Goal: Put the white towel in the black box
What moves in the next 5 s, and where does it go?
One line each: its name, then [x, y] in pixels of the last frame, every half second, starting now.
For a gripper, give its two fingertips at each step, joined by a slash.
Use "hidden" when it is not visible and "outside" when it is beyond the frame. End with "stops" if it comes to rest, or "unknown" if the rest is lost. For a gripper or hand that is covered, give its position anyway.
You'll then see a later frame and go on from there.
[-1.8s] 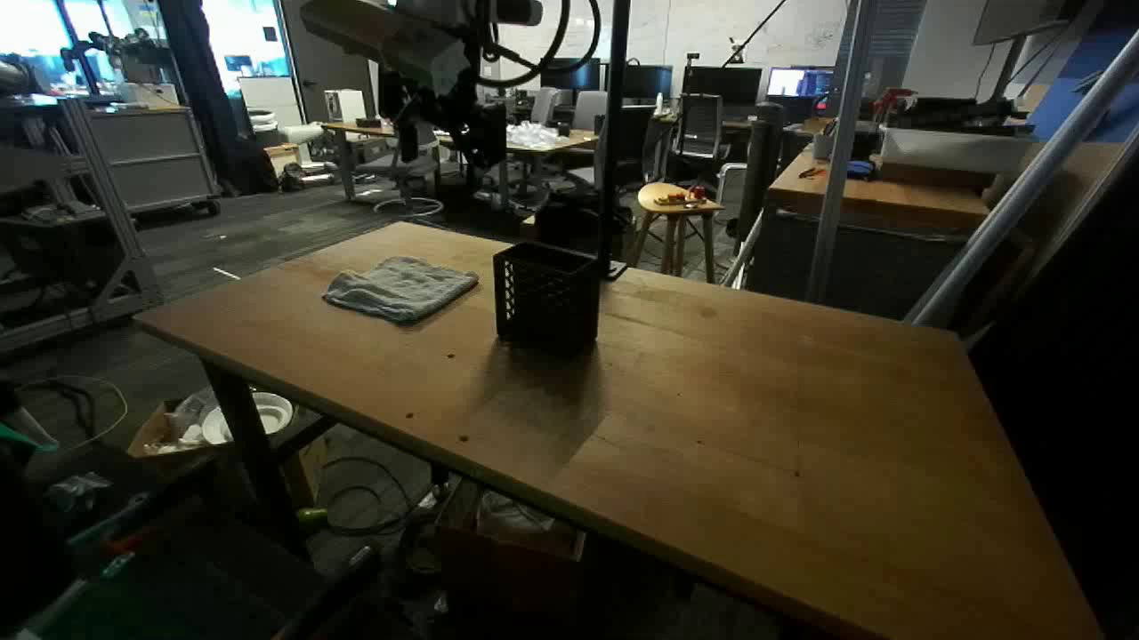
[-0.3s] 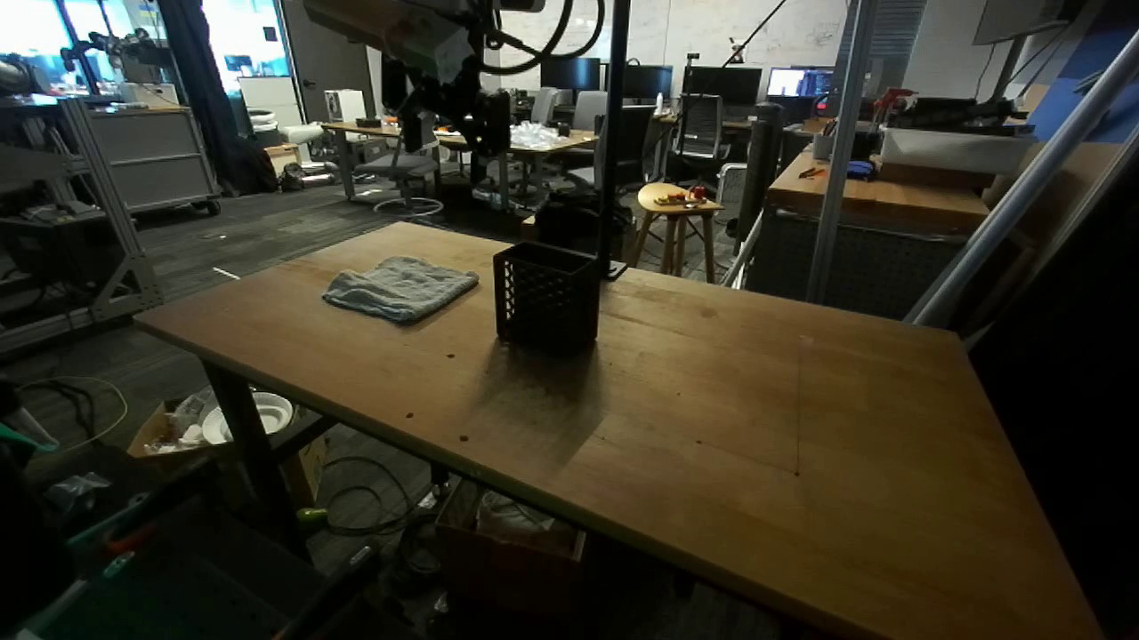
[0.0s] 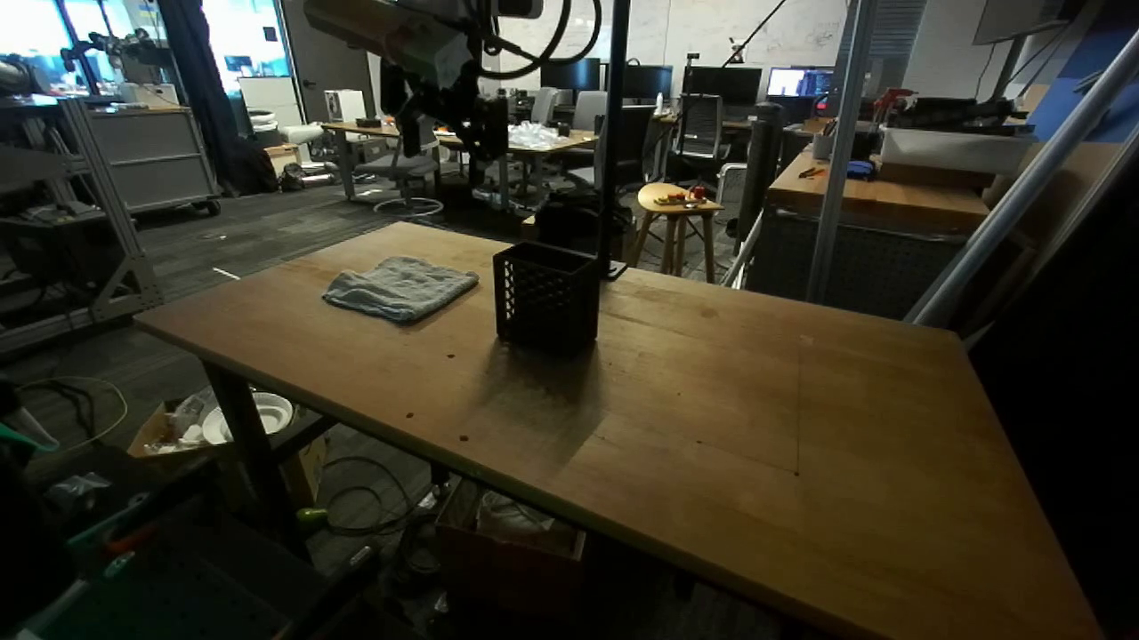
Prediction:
white towel: [400, 288] [400, 288] [400, 288] [400, 288] [400, 288] [400, 288] [400, 288] [399, 288] [395, 288] [404, 287] [456, 254]
gripper: [476, 188]/[416, 160] [462, 183]/[403, 164] [458, 181]/[400, 171] [454, 192]/[399, 185] [432, 216]/[378, 210] [422, 241]/[370, 242] [436, 264]/[386, 268] [438, 286]/[391, 289] [425, 292]/[391, 293] [413, 286]/[404, 286] [461, 246]/[454, 247]

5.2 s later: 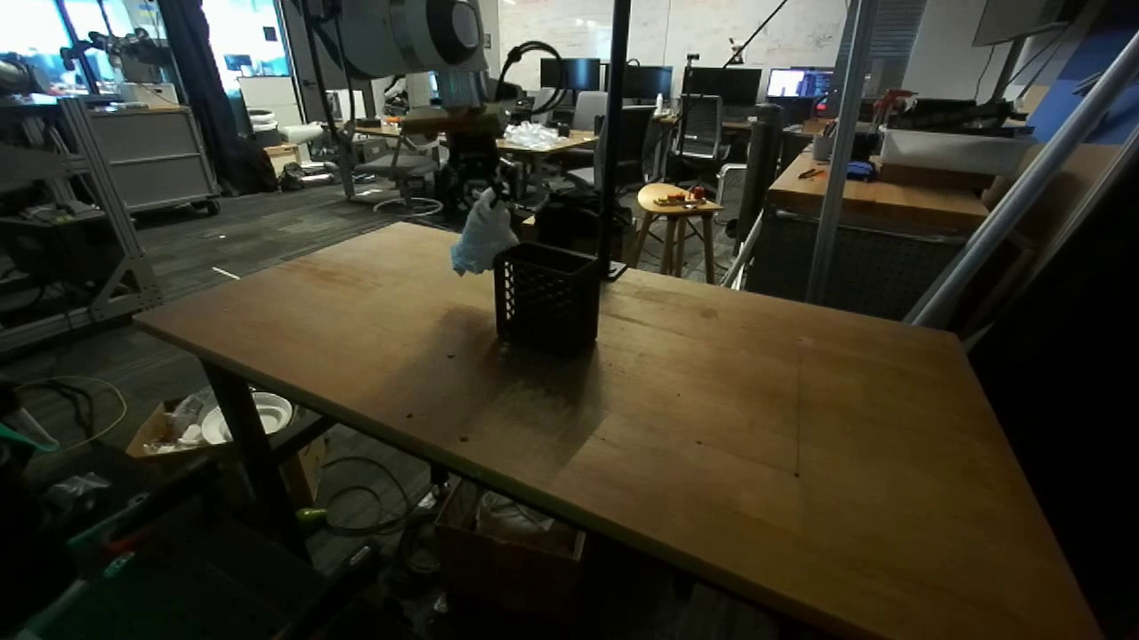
white towel: [484, 235] [512, 240] [539, 245] [543, 258] [537, 265] [533, 271] [535, 271] [538, 265] stops
gripper: [490, 227]/[482, 228] [548, 216]/[539, 216] [573, 230]/[564, 230] [558, 257]/[549, 257] [547, 273]/[538, 273] [543, 280]/[534, 279] [542, 282]/[533, 281] [561, 268]/[530, 266] [578, 253]/[522, 250] [587, 244]/[529, 245] [594, 210]/[538, 213]

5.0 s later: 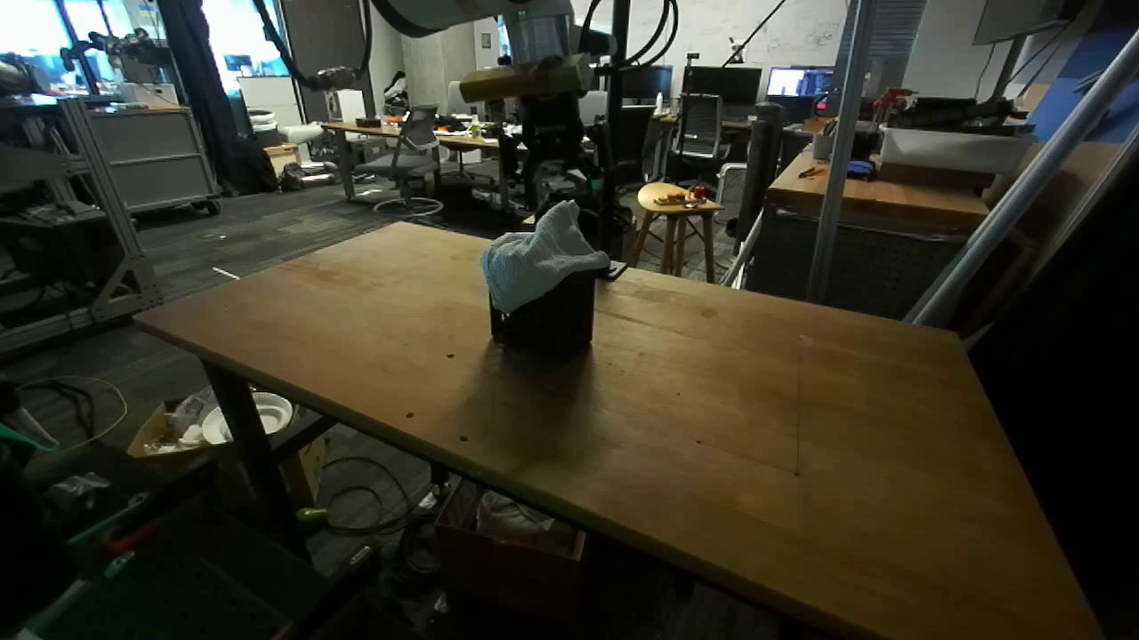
gripper: [594, 210]/[538, 213] [564, 217]/[542, 218] [547, 234]/[546, 234] [540, 256]/[540, 256] [529, 284]/[529, 284] [525, 292]/[525, 292] [535, 287]/[534, 287] [564, 251]/[564, 251] [574, 212]/[574, 212] [564, 185]/[563, 185] [548, 193]/[548, 193]

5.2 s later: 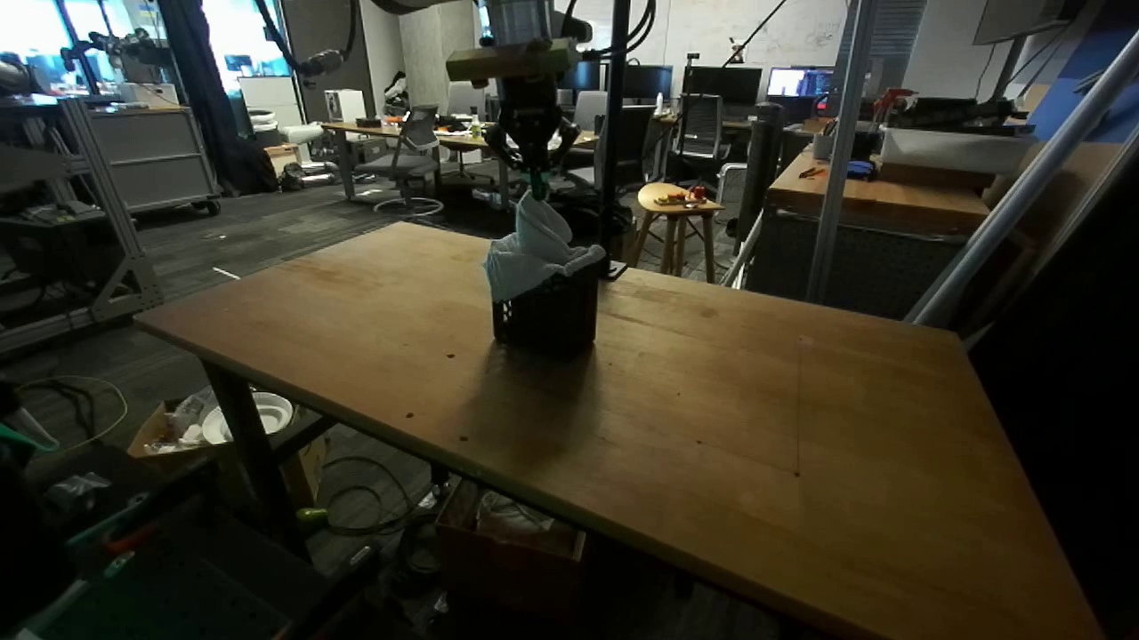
white towel: [539, 252] [539, 254] [539, 260] [541, 263] [545, 265] [545, 265] [536, 263] [529, 261] [518, 259] [504, 254] [498, 252]
black perforated box: [545, 302] [545, 302] [545, 302] [546, 303] [548, 304] [550, 304] [539, 299] [532, 297] [522, 293] [509, 288] [504, 286]
gripper: [543, 202]/[543, 202] [533, 221]/[533, 221] [531, 245]/[530, 245] [553, 263]/[552, 263] [564, 275]/[563, 275] [566, 279]/[565, 279] [551, 274]/[550, 274] [549, 269]/[548, 269] [536, 267]/[535, 267] [523, 257]/[522, 257] [517, 243]/[515, 243]

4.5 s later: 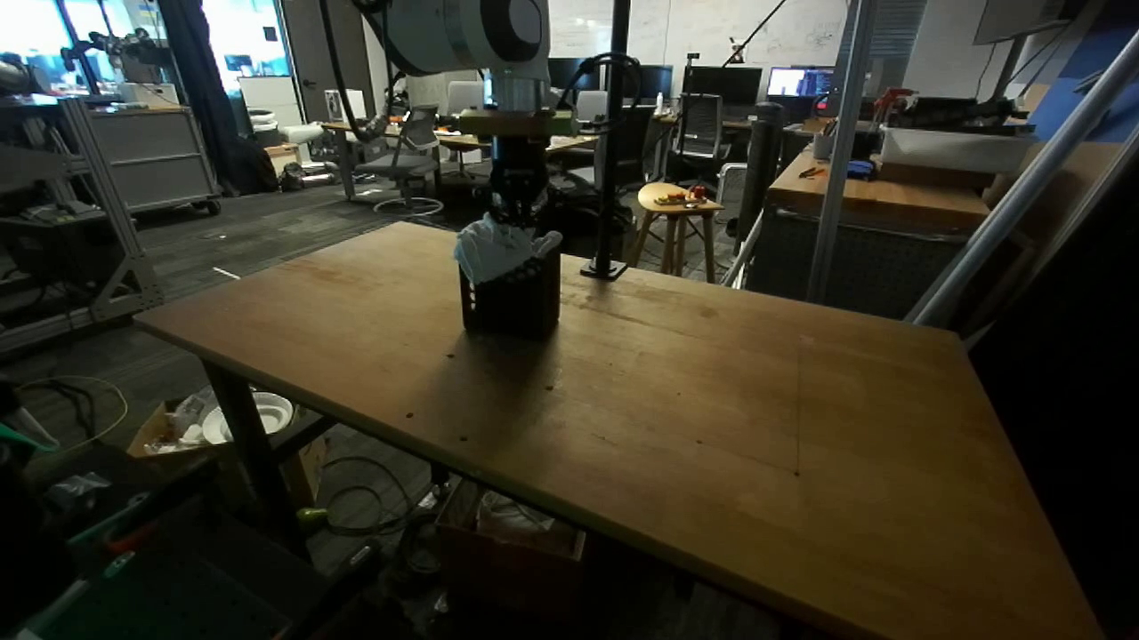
white towel: [504, 254] [498, 251] [492, 250] [486, 260] [481, 277] [486, 276] stops
black perforated box: [509, 288] [503, 286] [498, 284] [492, 282] [487, 282] [493, 286] [499, 291] stops
gripper: [523, 256]/[522, 256] [515, 243]/[514, 243] [503, 244]/[502, 244] [492, 261]/[490, 261] [485, 291]/[484, 291] [496, 300]/[494, 300] [517, 271]/[511, 270] [522, 218]/[519, 218] [504, 208]/[503, 208] [502, 214]/[500, 214] [507, 228]/[505, 228]

